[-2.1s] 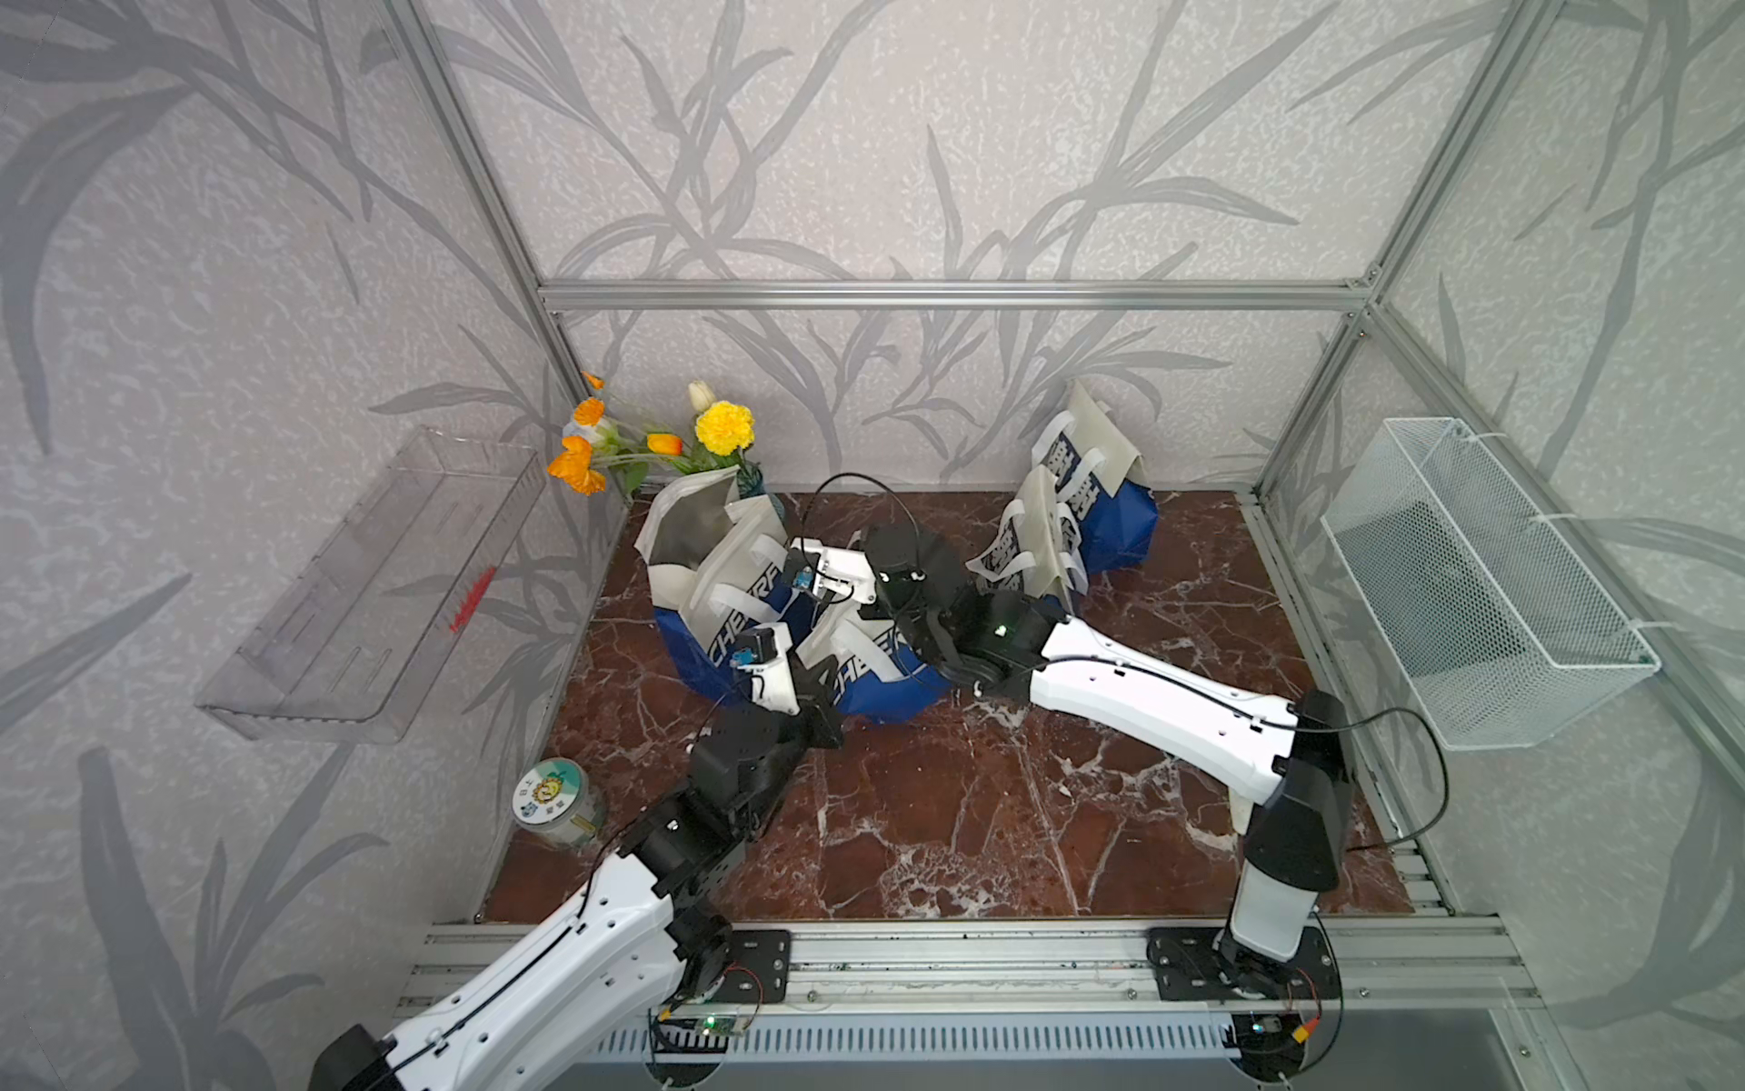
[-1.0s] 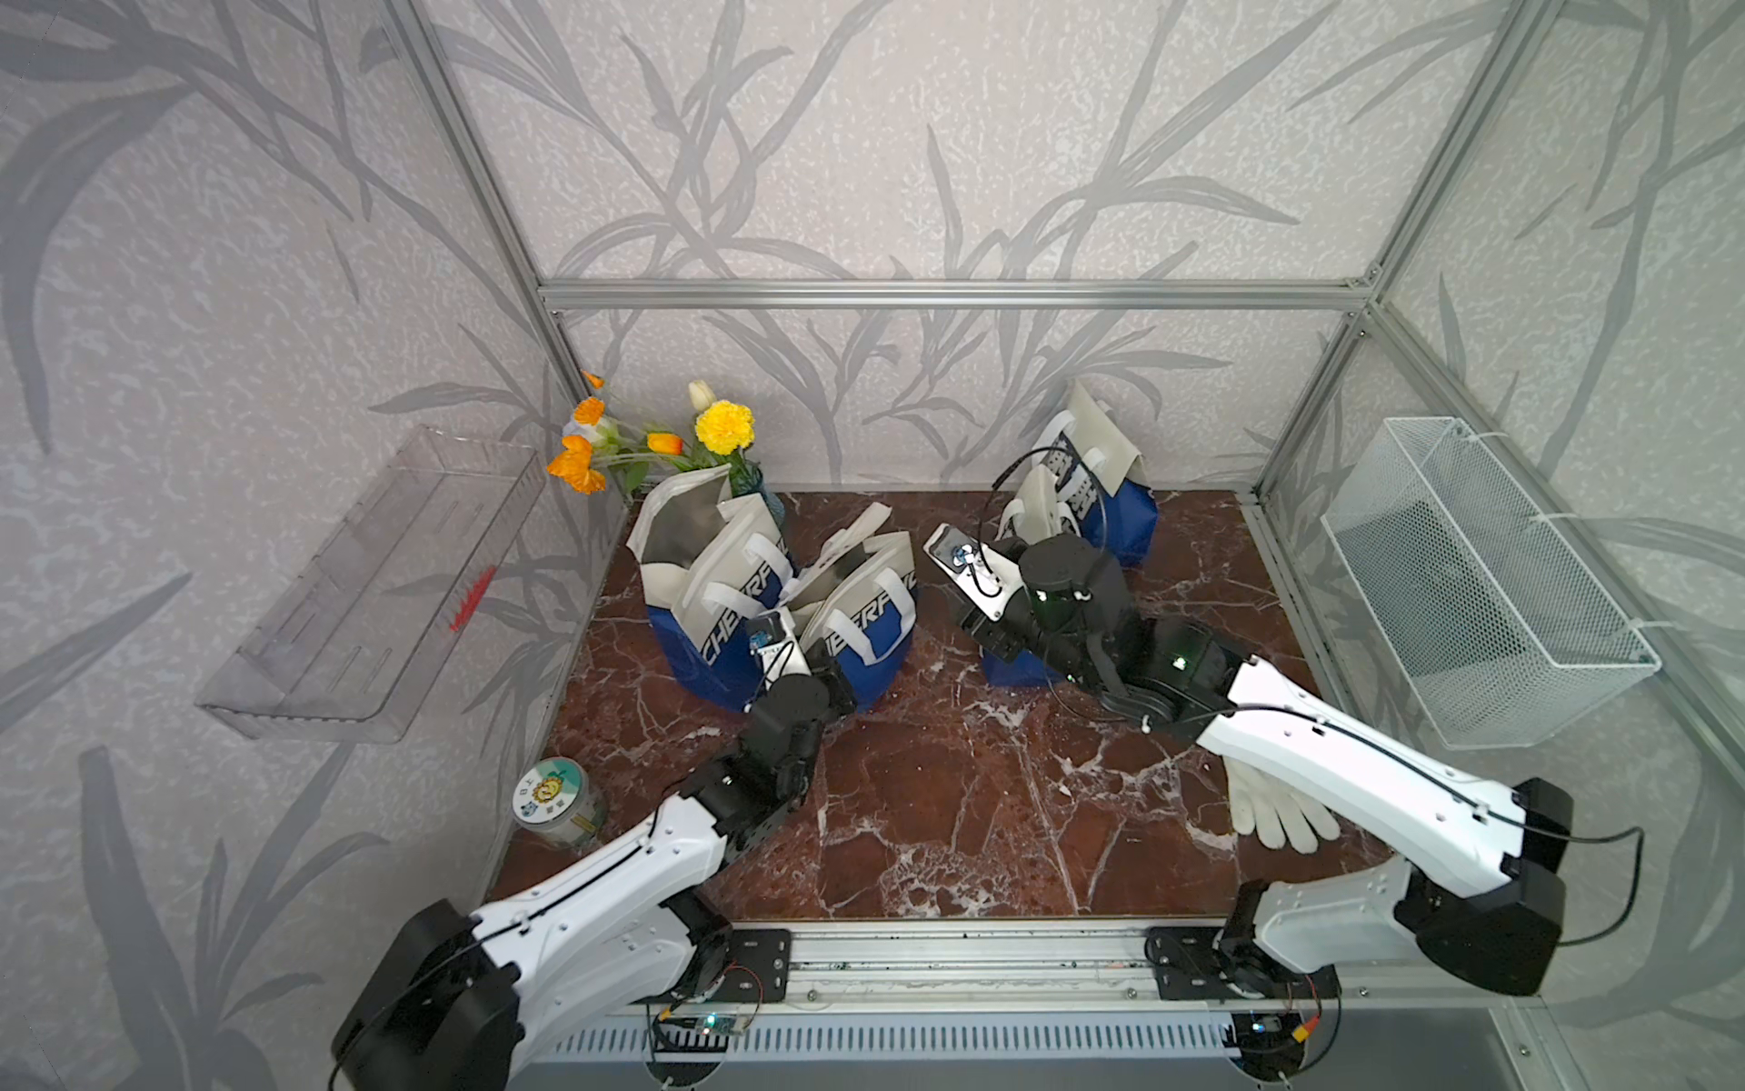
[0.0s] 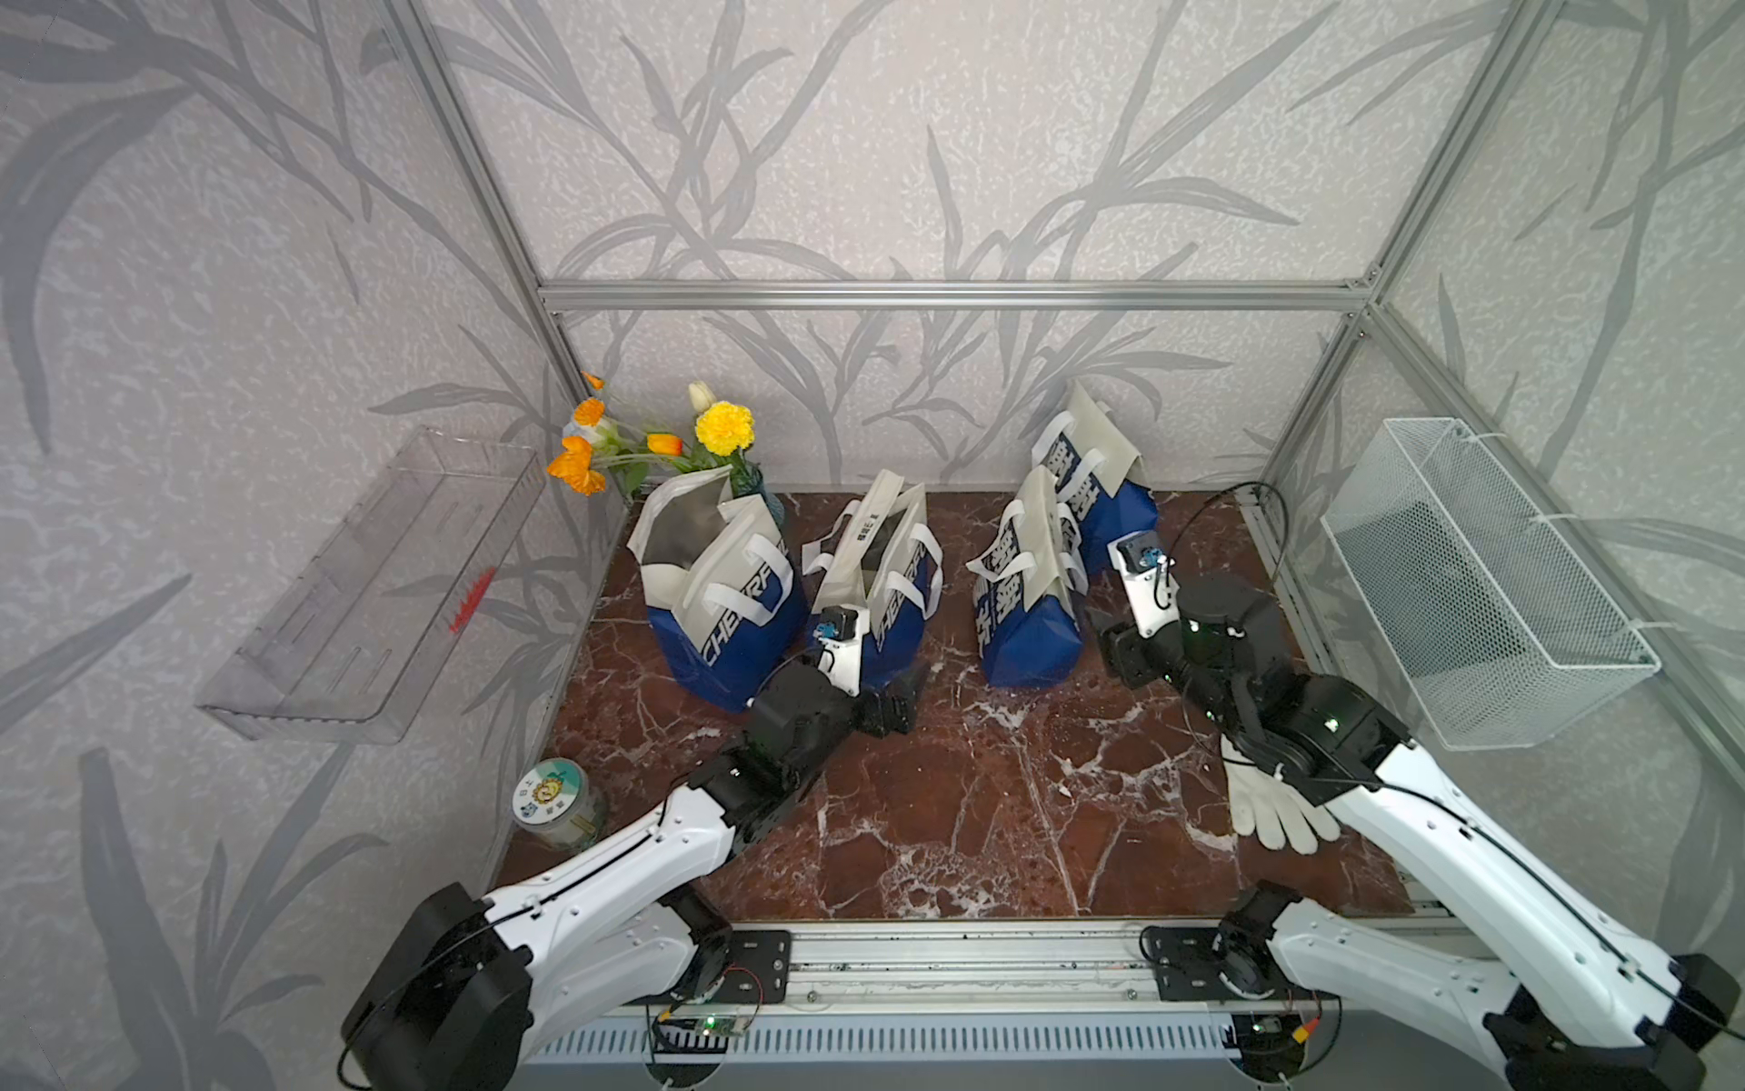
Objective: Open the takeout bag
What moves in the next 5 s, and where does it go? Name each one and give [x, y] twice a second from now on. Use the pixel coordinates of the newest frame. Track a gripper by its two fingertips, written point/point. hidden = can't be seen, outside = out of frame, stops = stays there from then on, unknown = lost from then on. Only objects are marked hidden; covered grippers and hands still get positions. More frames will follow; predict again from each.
blue and white takeout bag: [1028, 584] [1028, 584] [1016, 579] [1012, 578] [1016, 573] [1020, 567] [1029, 556] [1015, 578] [1006, 633] [998, 638] [991, 643]
robot's left gripper: [868, 644]/[928, 665] [964, 653]/[1013, 683] [994, 655]/[1044, 685] [960, 614]/[1018, 630] [979, 612]/[1032, 627] [996, 595]/[1042, 605] [1014, 572]/[1016, 573] [988, 585]/[988, 585] [973, 651]/[973, 651] stops
robot's right gripper: [1088, 608]/[1139, 585] [1117, 621]/[1161, 617] [1058, 643]/[1089, 646] [1070, 637]/[1103, 638] [1120, 605]/[1161, 594] [1126, 595]/[1168, 577] [1128, 592]/[1162, 575] [1068, 611]/[1103, 580] [968, 658]/[993, 618] [953, 624]/[972, 599] [950, 582]/[950, 582]

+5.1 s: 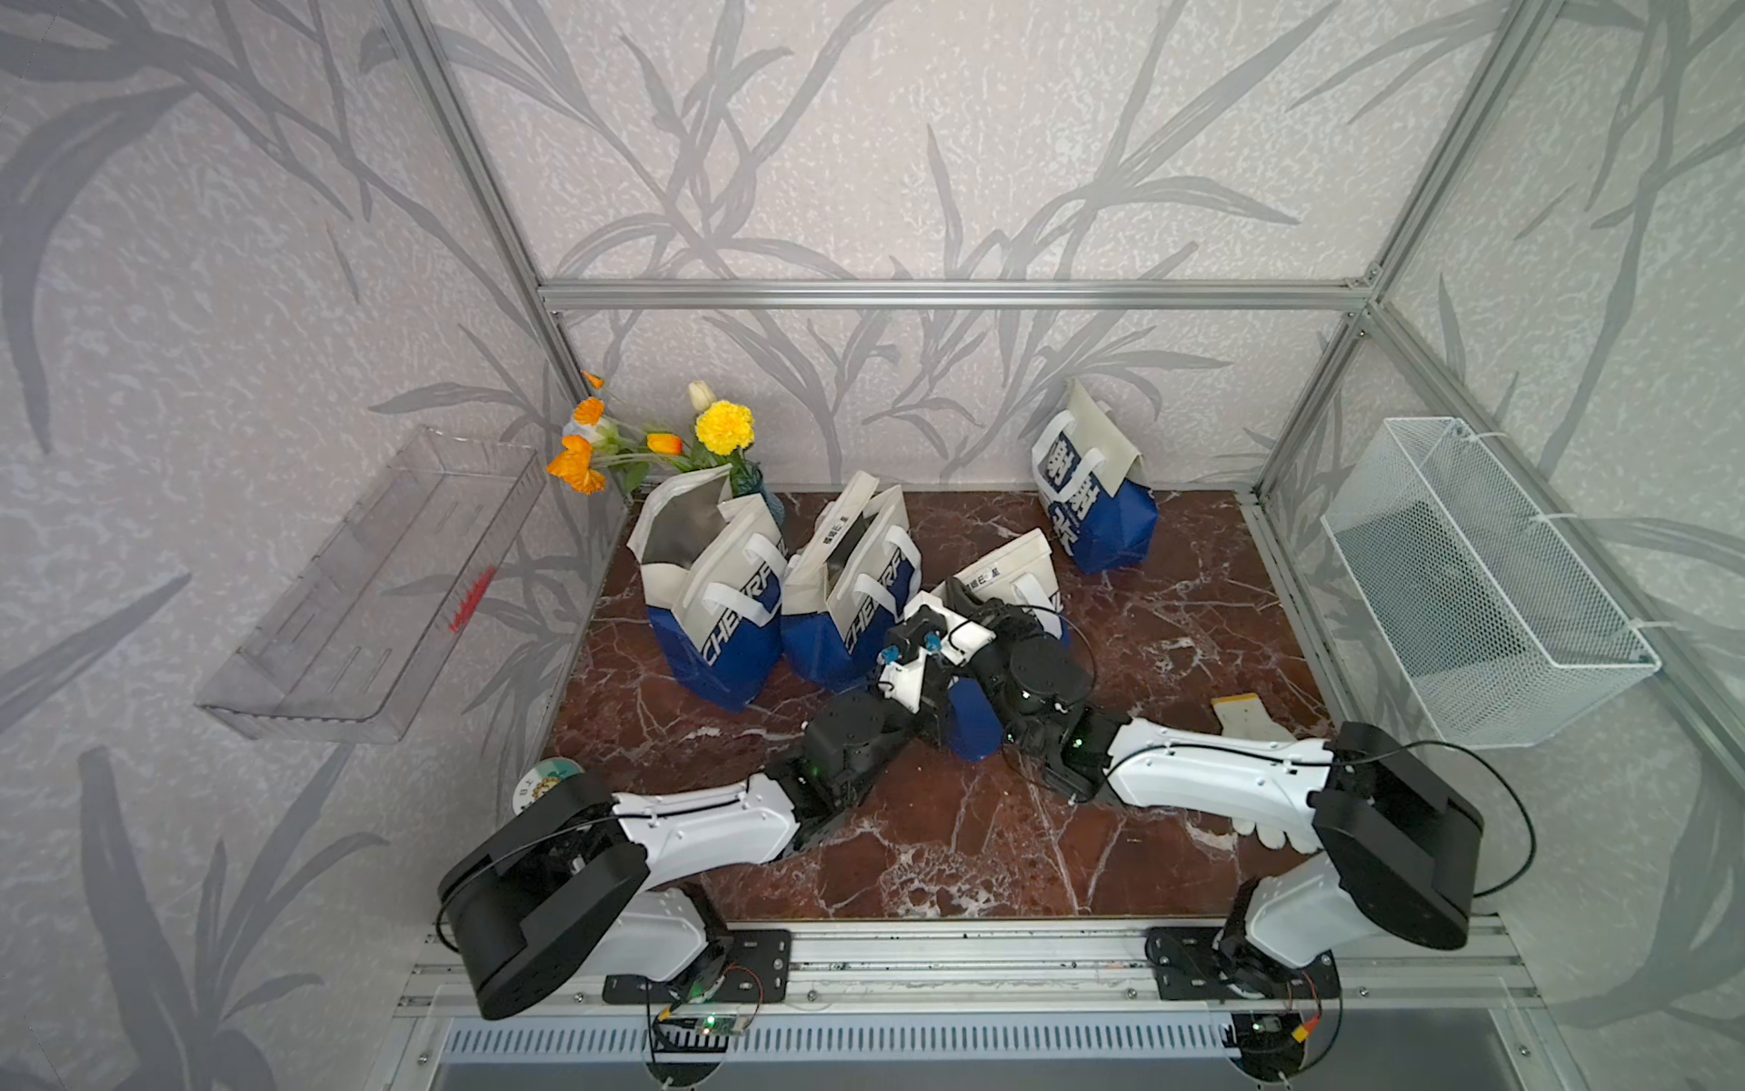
robot's left gripper: [959, 659]/[959, 659] [953, 668]/[953, 668] [955, 670]/[955, 670] [955, 669]/[955, 669] [936, 656]/[936, 656] [952, 669]/[952, 670] [954, 670]/[954, 670] [945, 665]/[945, 665] [913, 645]/[913, 645] [945, 665]/[945, 665] [944, 666]/[944, 666]
robot's right gripper: [950, 580]/[950, 580] [978, 555]/[984, 548] [940, 666]/[959, 631] [931, 640]/[939, 627] [926, 609]/[926, 609] [940, 619]/[970, 589] [929, 657]/[949, 630] [922, 629]/[940, 609] [920, 596]/[920, 596] [930, 603]/[948, 585] [927, 644]/[951, 614]

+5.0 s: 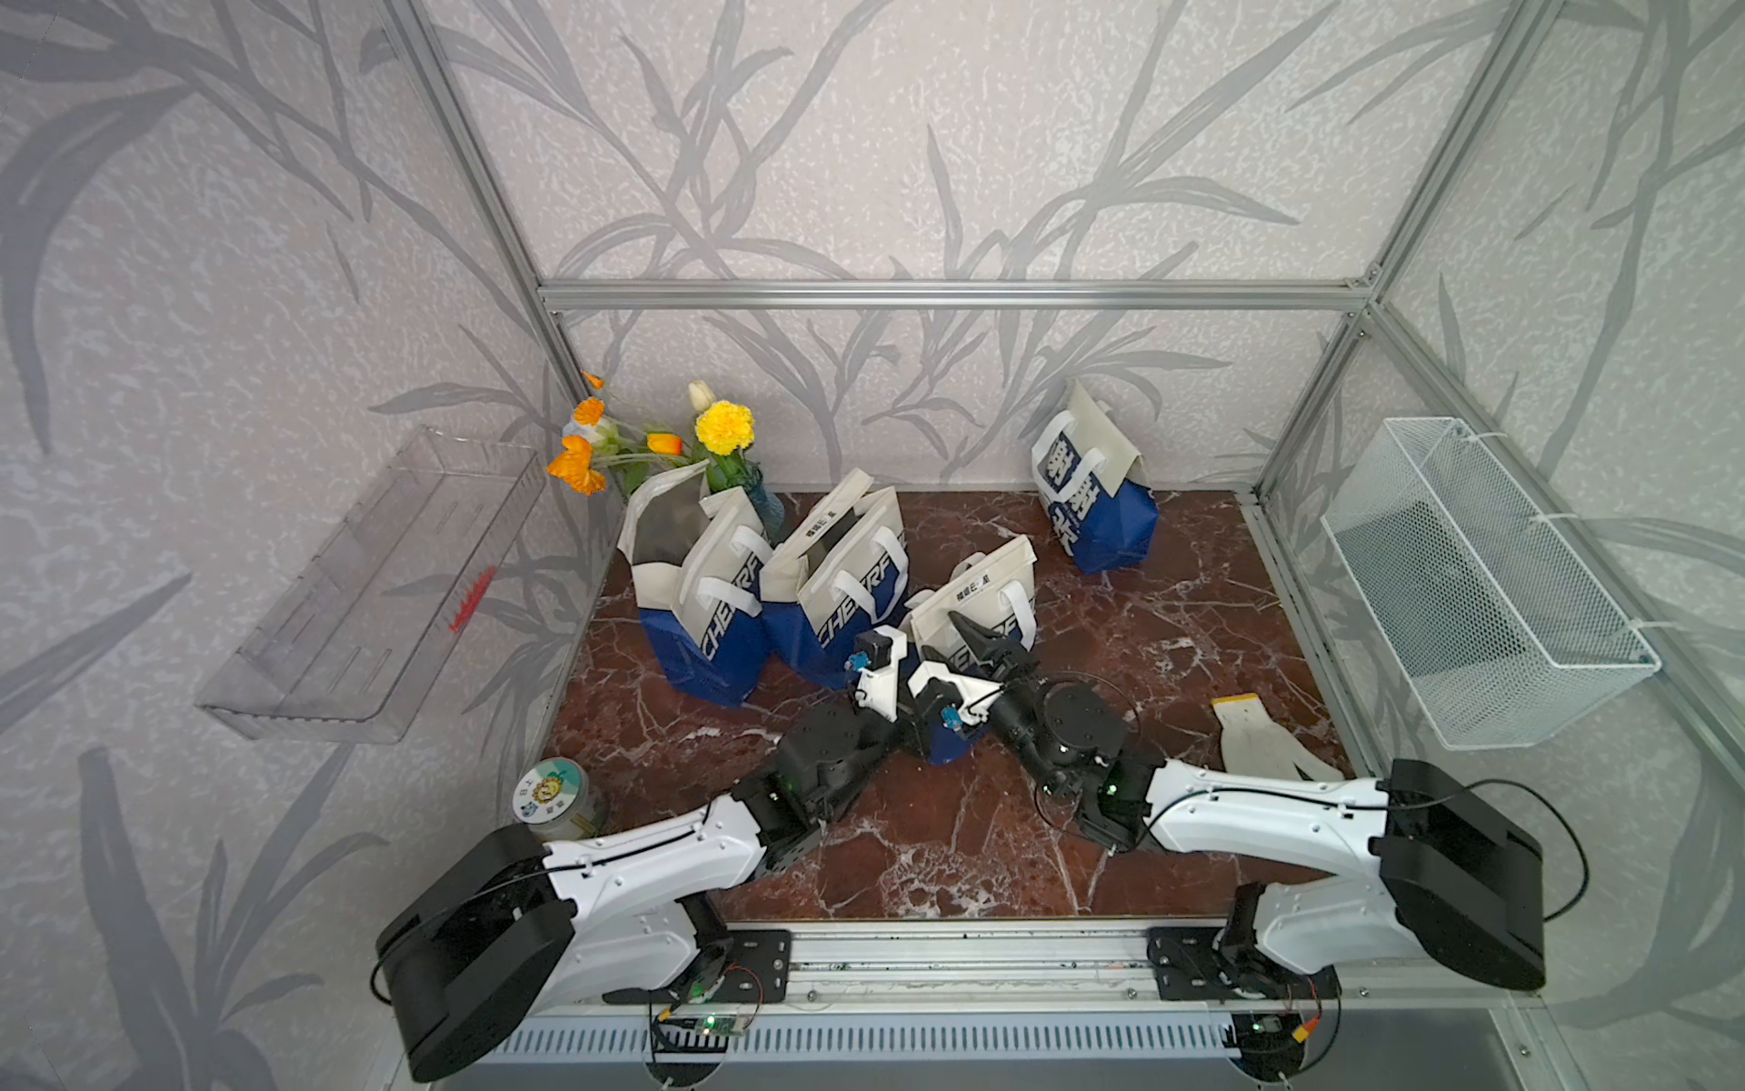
robot's right gripper: [928, 644]/[951, 614] [913, 628]/[935, 602] [907, 604]/[921, 589] [908, 598]/[908, 598] [930, 594]/[930, 594] [954, 582]/[954, 582] [971, 570]/[971, 570] [984, 587]/[999, 570] [980, 639]/[1014, 602] [944, 642]/[977, 602] [949, 592]/[953, 588]

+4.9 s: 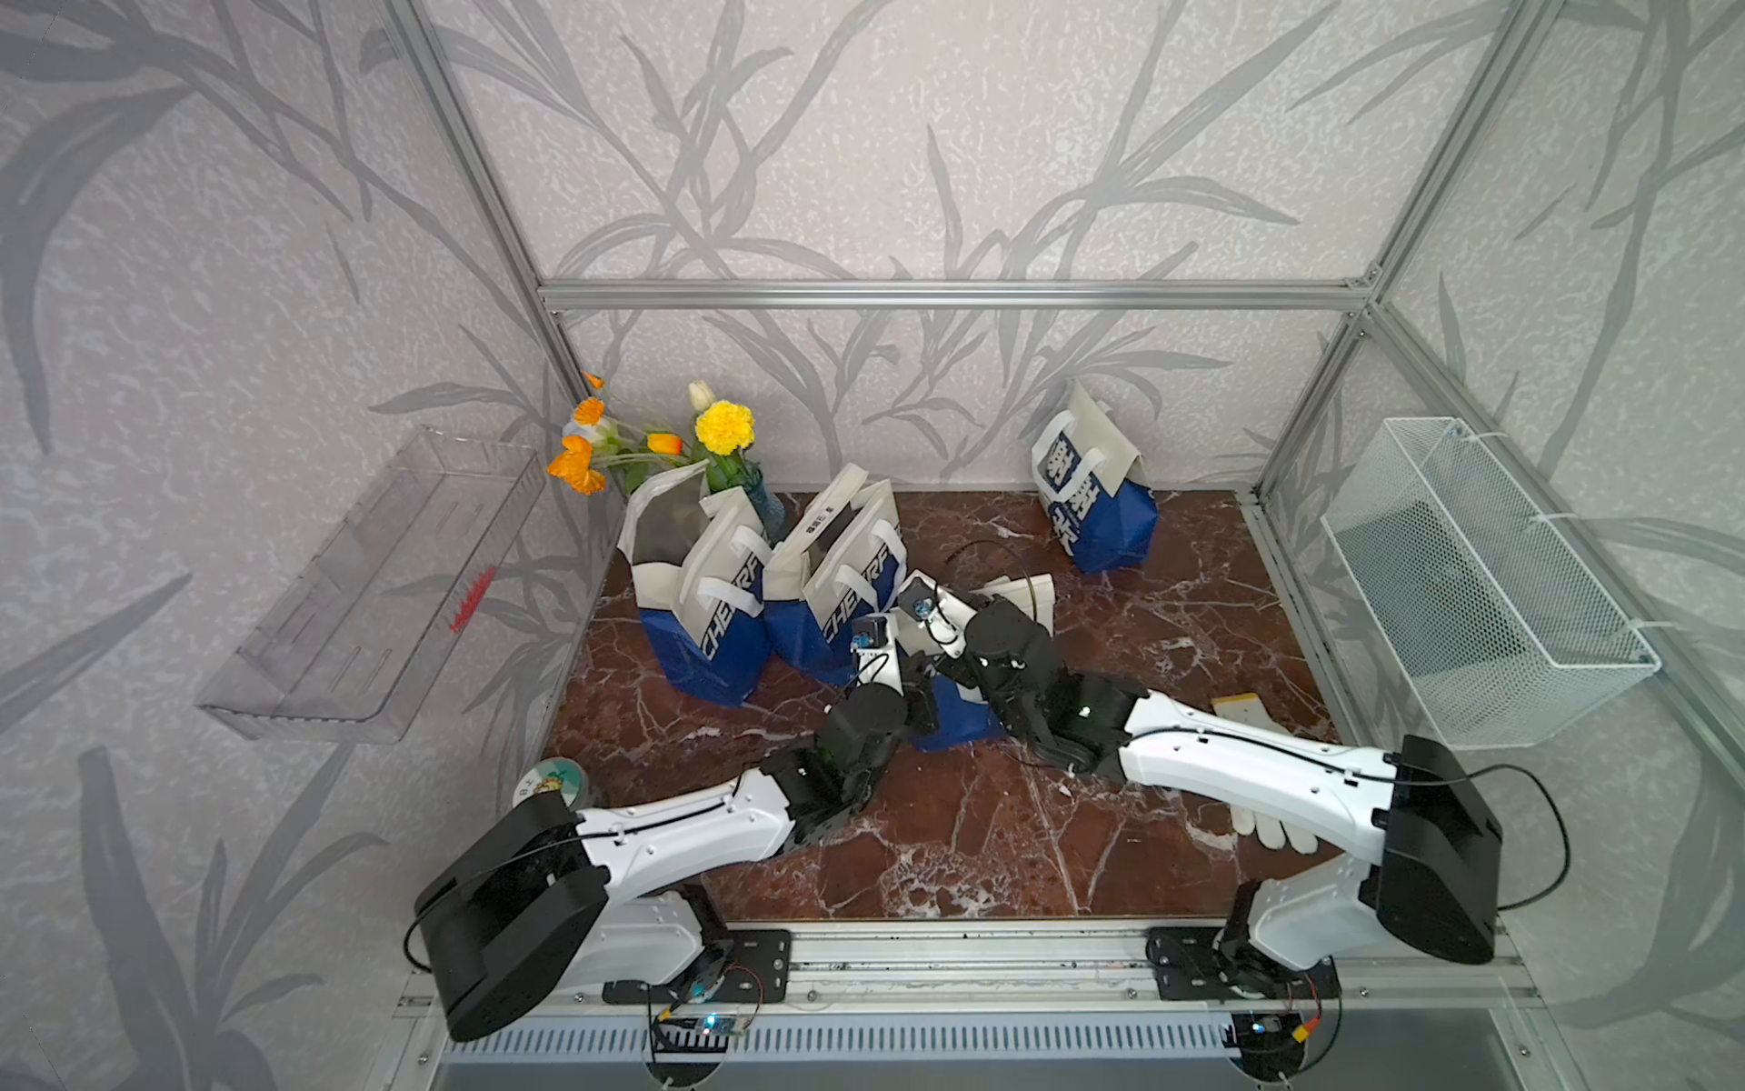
robot's right gripper: [945, 599]/[956, 587] [961, 563]/[962, 563] [941, 636]/[969, 598] [934, 628]/[957, 601] [944, 599]/[944, 599] [948, 590]/[948, 590] [948, 556]/[948, 556] [956, 498]/[978, 476] [942, 650]/[977, 598] [933, 624]/[962, 589] [974, 567]/[974, 566]

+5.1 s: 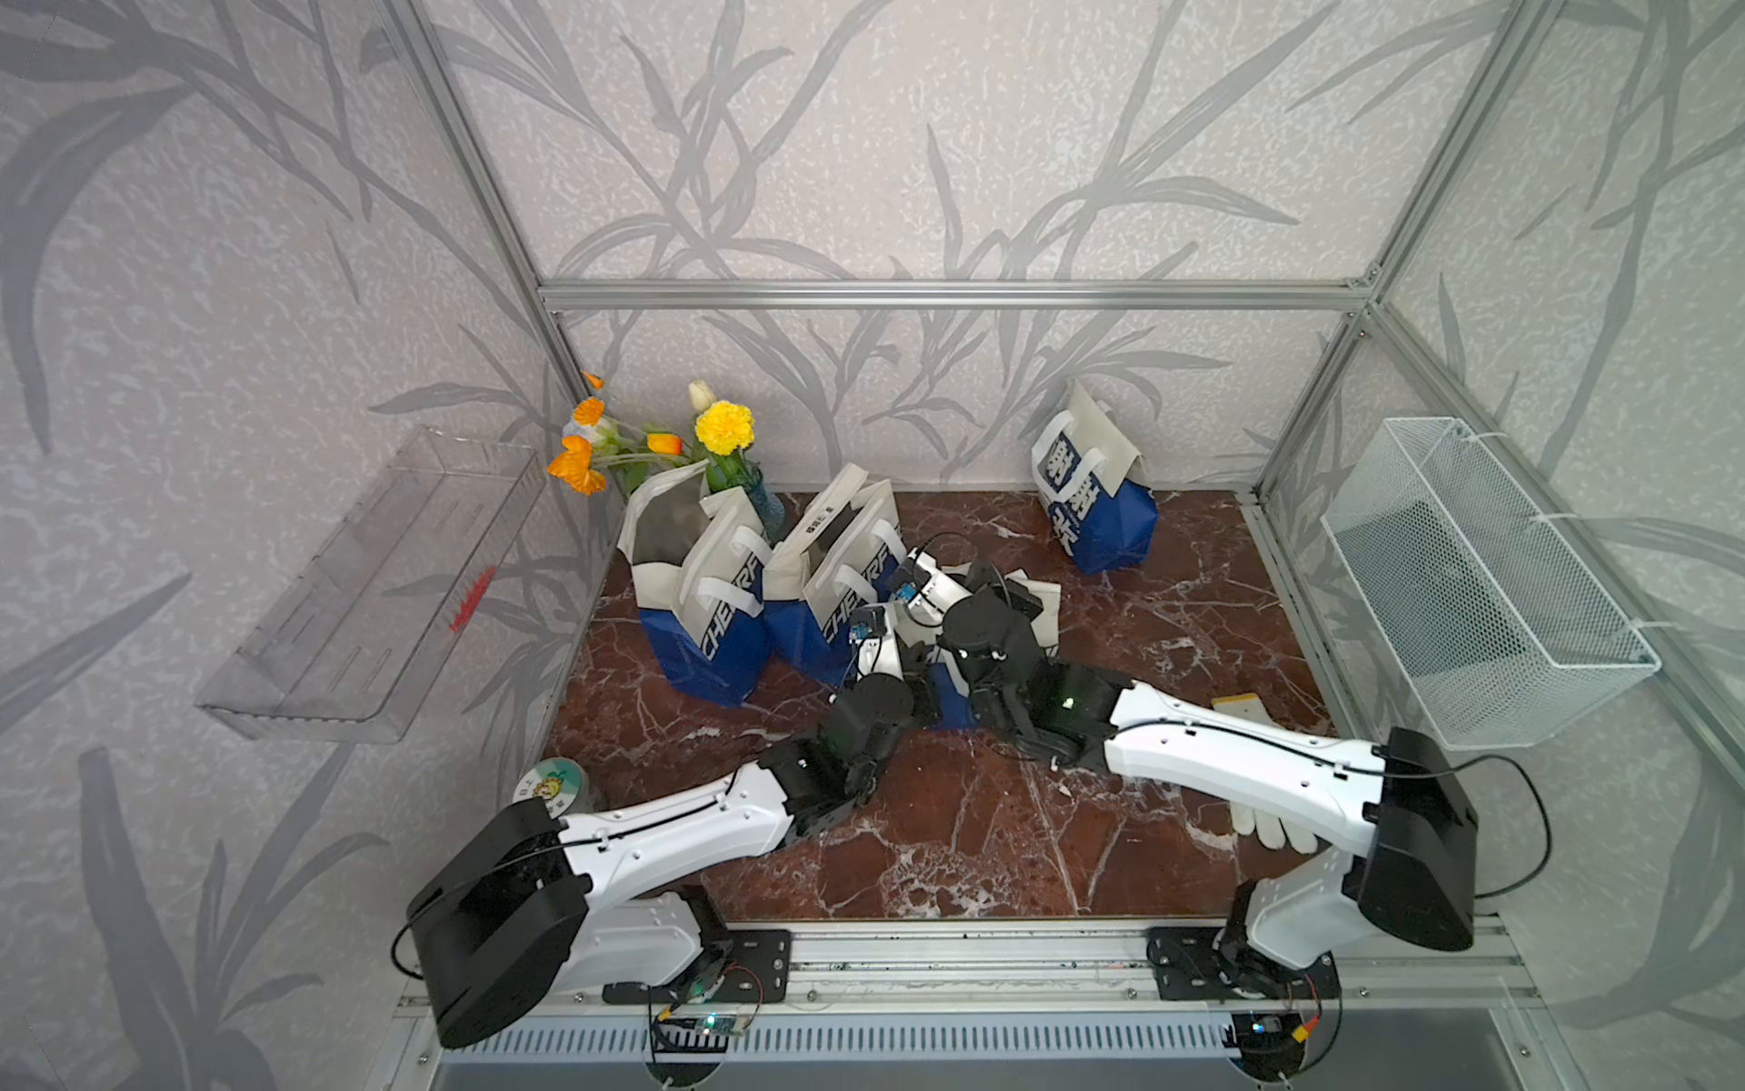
blue and white takeout bag: [976, 649] [990, 638] [998, 606] [992, 641] [976, 641] [973, 638] [960, 631] [938, 622] stops
robot's right gripper: [980, 561]/[980, 561] [1008, 539]/[1008, 539] [1009, 520]/[1009, 520] [1020, 582]/[1058, 549] [1004, 597]/[1051, 562] [986, 617]/[1031, 577] [993, 581]/[1030, 553] [999, 567]/[1033, 543] [999, 614]/[1039, 575] [944, 612]/[977, 568] [925, 573]/[954, 533]

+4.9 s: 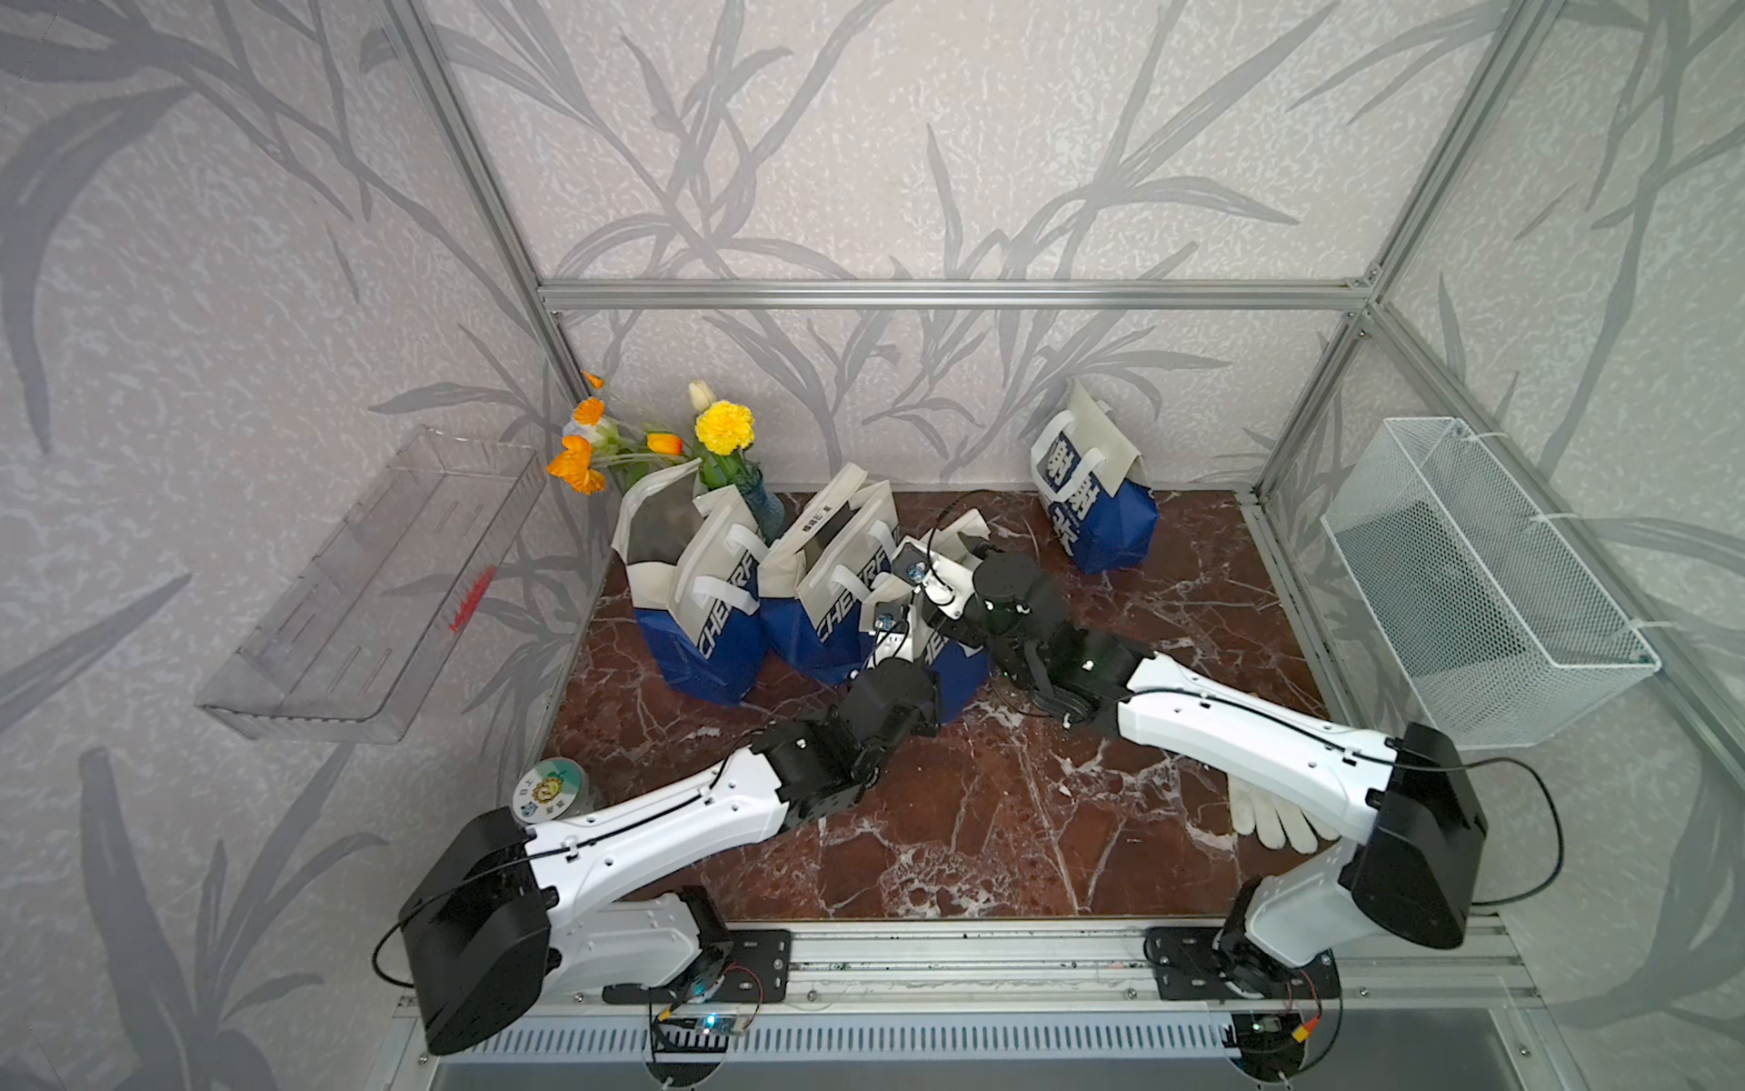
blue and white takeout bag: [933, 619] [925, 617] [926, 616] [946, 608] [945, 606] [946, 579] [939, 561] [930, 546] stops
robot's left gripper: [923, 661]/[923, 661] [918, 658]/[918, 658] [915, 658]/[915, 658] [922, 657]/[923, 657] [925, 679]/[925, 679] [928, 649]/[928, 649] [935, 579]/[953, 577] [920, 585]/[986, 589] [906, 596]/[973, 610] [914, 601]/[979, 625] [915, 605]/[979, 630]
robot's right gripper: [929, 578]/[959, 537] [923, 558]/[937, 538] [935, 535]/[935, 535] [963, 515]/[963, 515] [982, 494]/[986, 486] [1008, 552]/[1042, 515] [1075, 573]/[1117, 546] [1077, 559]/[1128, 553] [1062, 515]/[1103, 518] [1072, 475]/[1109, 478] [1080, 480]/[1116, 483]

